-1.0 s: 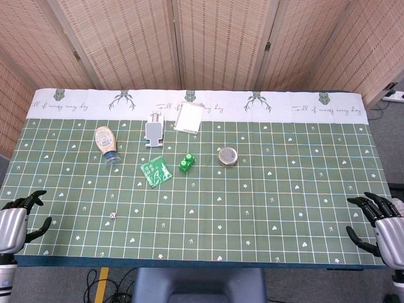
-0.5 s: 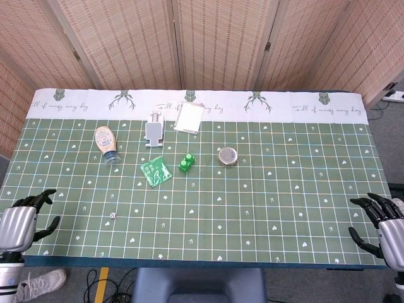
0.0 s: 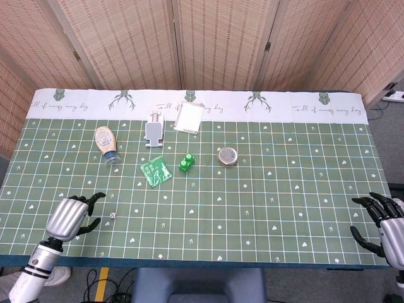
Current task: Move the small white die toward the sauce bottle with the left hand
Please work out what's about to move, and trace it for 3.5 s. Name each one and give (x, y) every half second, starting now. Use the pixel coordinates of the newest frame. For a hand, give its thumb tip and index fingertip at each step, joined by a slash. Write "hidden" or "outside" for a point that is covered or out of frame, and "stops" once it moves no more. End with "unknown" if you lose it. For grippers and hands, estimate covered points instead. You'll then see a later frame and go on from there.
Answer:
small white die: (113, 215) (113, 215) (113, 215) (113, 215) (117, 208) (127, 194) (131, 154) (109, 126)
left robot hand: (100, 219)/(105, 195) (114, 222)/(120, 204) (114, 220)/(117, 208) (113, 218)/(114, 210) (116, 212)/(117, 202) (122, 198)/(126, 182) (118, 197)/(114, 162) (86, 202)/(79, 164)

